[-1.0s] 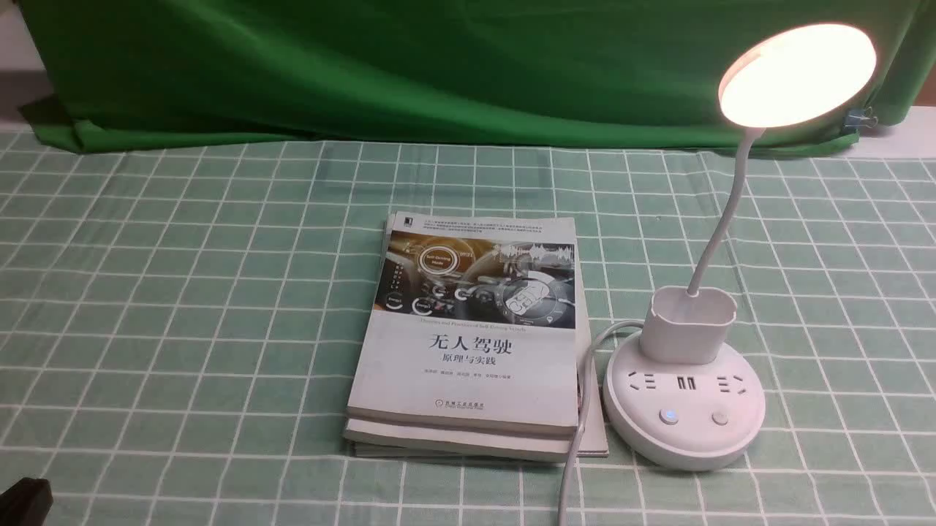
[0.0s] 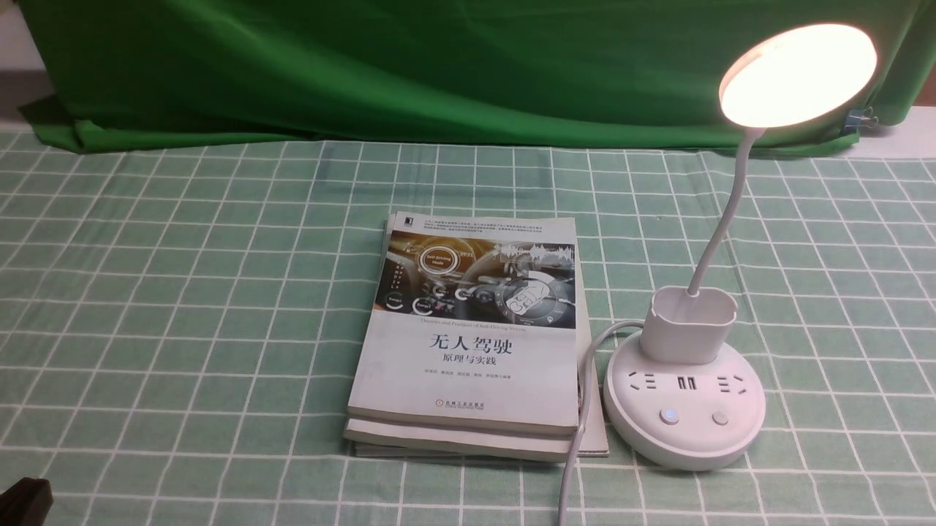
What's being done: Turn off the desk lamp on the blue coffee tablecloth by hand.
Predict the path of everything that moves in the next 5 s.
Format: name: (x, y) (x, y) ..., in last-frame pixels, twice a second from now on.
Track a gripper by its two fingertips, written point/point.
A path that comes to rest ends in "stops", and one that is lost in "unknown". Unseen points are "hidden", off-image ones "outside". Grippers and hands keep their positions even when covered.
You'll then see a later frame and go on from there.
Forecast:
robot's right gripper: outside outside (869, 420)/(875, 420) (735, 401)/(740, 400) (720, 409)/(724, 408) (717, 407)/(721, 406) (821, 444)/(827, 443) (930, 428)/(935, 426) outside outside outside

